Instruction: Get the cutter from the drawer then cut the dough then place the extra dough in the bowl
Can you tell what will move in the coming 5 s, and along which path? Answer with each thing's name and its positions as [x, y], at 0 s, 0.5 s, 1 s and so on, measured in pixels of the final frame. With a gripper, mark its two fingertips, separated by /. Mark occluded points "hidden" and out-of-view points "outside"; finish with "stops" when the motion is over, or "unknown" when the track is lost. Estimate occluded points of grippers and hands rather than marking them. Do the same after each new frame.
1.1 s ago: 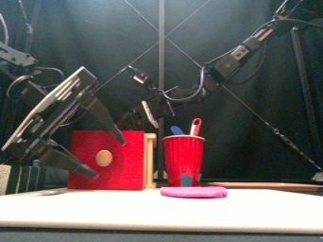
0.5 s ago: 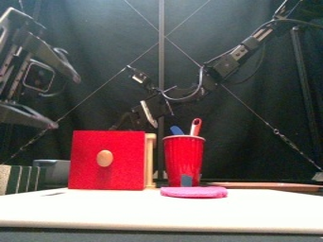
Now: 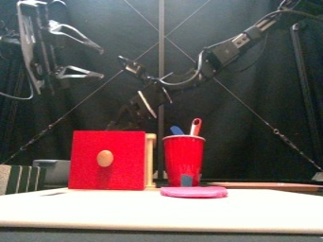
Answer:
metal dough cutter with handle: hidden hidden hidden hidden hidden hidden hidden hidden hidden [116, 134] [119, 100]
robot's left gripper: [99, 79]/[97, 48] [81, 60]/[76, 37] [75, 48]/[64, 28] [75, 48]/[63, 28] [74, 54]/[64, 34] [75, 56]/[65, 37] [74, 61]/[66, 42] [74, 62]/[67, 44] [75, 65]/[68, 46] [75, 67]/[70, 49] [76, 70]/[72, 53]
robot's right gripper: [105, 123]/[105, 123] [109, 85]/[110, 87] [115, 102]/[120, 110] [112, 127]/[117, 132] [112, 137]/[118, 141] [108, 131]/[116, 137] [115, 133]/[122, 139] [118, 137]/[123, 141] [117, 138]/[121, 141] [115, 109]/[119, 114] [120, 73]/[123, 81]

